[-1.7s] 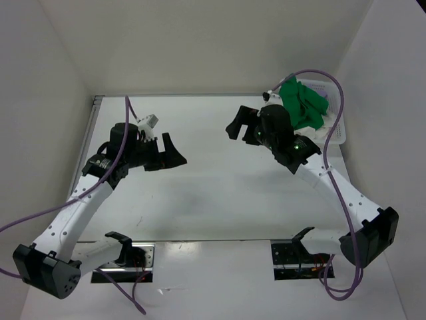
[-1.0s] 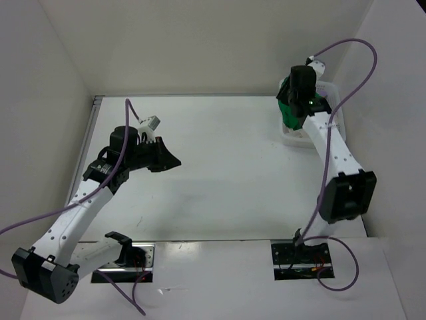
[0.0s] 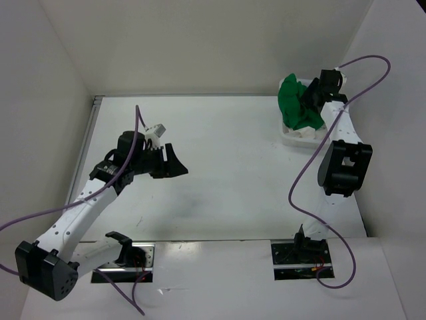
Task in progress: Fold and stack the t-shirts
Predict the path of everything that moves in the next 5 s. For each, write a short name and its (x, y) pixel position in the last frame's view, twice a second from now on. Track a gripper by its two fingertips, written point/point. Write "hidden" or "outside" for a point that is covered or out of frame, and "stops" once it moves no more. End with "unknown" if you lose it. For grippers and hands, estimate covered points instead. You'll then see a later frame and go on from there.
green t-shirt: (300, 103) (299, 103) (299, 103) (300, 86) (250, 150) (223, 179) (224, 168) (224, 164) (223, 164) (222, 163) (214, 163)
robot's left gripper: (177, 172)/(188, 171) (176, 171)/(187, 170) (175, 170)/(187, 169) (174, 152)/(187, 151) (160, 136)/(176, 133) (160, 148)/(178, 145) (180, 176)/(196, 176) (191, 180)/(203, 178) (195, 181)/(199, 181) (194, 150)/(194, 150) (183, 139)/(183, 139)
robot's right gripper: (303, 101)/(315, 109) (303, 107)/(310, 111) (308, 106)/(308, 106) (310, 38)/(310, 38) (288, 23)/(288, 23) (237, 107)/(237, 107) (239, 77)/(246, 81) (253, 139)/(254, 139) (253, 152)/(255, 153) (254, 176)/(259, 180) (250, 178)/(254, 182)

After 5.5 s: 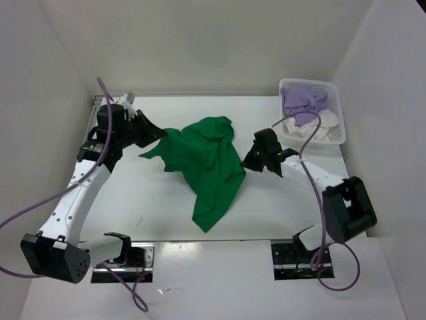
green t-shirt: (204, 162) (203, 153) (205, 146) (212, 146) (206, 163) stops
robot's left gripper: (166, 132)/(166, 132) (148, 119)/(148, 119) (147, 88)/(147, 88) (143, 123)/(143, 123) (146, 146)/(159, 138) (143, 169)/(143, 169) (137, 191)/(144, 182) (138, 180)/(138, 180) (139, 173)/(139, 173) (154, 163)/(154, 163) (160, 162)/(160, 162)
robot's right gripper: (242, 164)/(242, 164) (254, 98)/(254, 98) (246, 74)/(246, 74) (264, 105)/(264, 105) (246, 129)/(249, 131) (258, 142)/(258, 142) (254, 164)/(256, 165) (255, 167)/(261, 172) (265, 180)/(269, 185) (270, 192)/(274, 196) (271, 191)/(273, 193)

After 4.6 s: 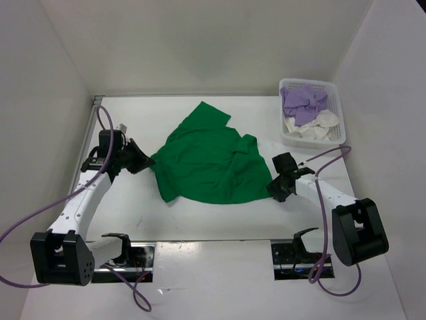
green t-shirt: (208, 161) (209, 161) (206, 143) (212, 103) (192, 106) (182, 119) (192, 136) (200, 152) (203, 156) (205, 152) (206, 151)
robot's left gripper: (154, 162)/(154, 162) (160, 162)/(160, 162) (153, 133)/(153, 133) (73, 30)/(73, 30) (106, 45)/(106, 45) (74, 7)/(74, 7) (120, 121)/(120, 121) (135, 173)/(135, 173) (135, 166)/(135, 166) (139, 143)/(139, 143) (147, 135)/(147, 135)
robot's right gripper: (270, 192)/(275, 197) (271, 189)/(272, 191) (276, 141)/(276, 141) (338, 46)/(338, 46) (248, 63)/(248, 63) (263, 19)/(263, 19) (257, 130)/(257, 130) (264, 170)/(264, 170) (273, 177)/(273, 177) (278, 176)/(278, 176) (278, 171)/(278, 171)

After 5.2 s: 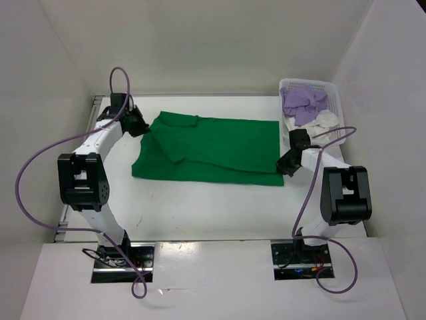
robot's left gripper: (150, 130)/(150, 130) (139, 138)/(153, 129) (151, 162)/(152, 162) (151, 172)/(155, 167) (132, 187)/(138, 177) (167, 155)/(168, 154) (165, 166)/(170, 160) (168, 168)/(170, 166) (181, 155)/(181, 155) (178, 152)/(186, 146) (143, 127)/(143, 127)
robot's right gripper: (278, 171)/(278, 171) (277, 162)/(283, 169) (261, 160)/(261, 160) (249, 174)/(249, 174) (255, 189)/(255, 189) (255, 174)/(255, 174) stops

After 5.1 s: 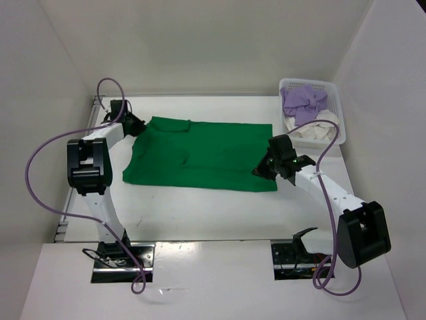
robot's left gripper: (146, 127)/(146, 127) (154, 125)/(157, 121) (161, 119)/(164, 115) (159, 121)/(161, 118) (160, 123)/(164, 117) (162, 120)/(163, 118) (159, 120)/(159, 120) (159, 122)/(159, 122) (165, 122)/(165, 122) stops
robot's right gripper: (253, 172)/(253, 172) (253, 172)/(253, 172) (252, 172)/(252, 172) (252, 173)/(252, 173) (251, 173)/(251, 173) (251, 173)/(251, 173) (248, 148)/(250, 149) (266, 119)/(269, 122) (266, 123)/(269, 125) (265, 124)/(268, 127) (266, 124)/(266, 124)

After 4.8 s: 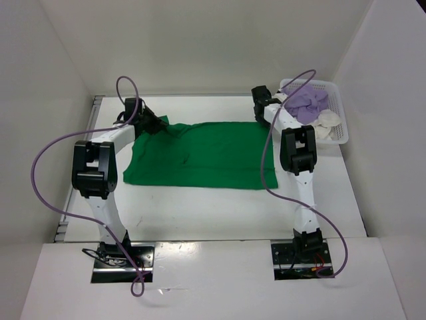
green t-shirt: (202, 155) (202, 156) (201, 160) (201, 164) stops
robot's left gripper: (168, 124)/(168, 124) (165, 121)/(165, 121) (160, 134)/(160, 134) (154, 147)/(154, 147) (153, 163)/(153, 163) (140, 169)/(149, 163) (142, 166)/(148, 162) (138, 143)/(144, 138) (140, 140)/(145, 137) (142, 139)/(143, 138) (138, 144)/(138, 143)
robot's right gripper: (266, 124)/(266, 124) (267, 131)/(267, 131) (271, 139)/(271, 139) (274, 147)/(274, 147) (273, 148)/(273, 148) (272, 151)/(274, 153) (231, 158)/(231, 158) (185, 180)/(187, 180) (174, 174)/(179, 175) (181, 175)/(186, 176) (181, 177)/(182, 178)

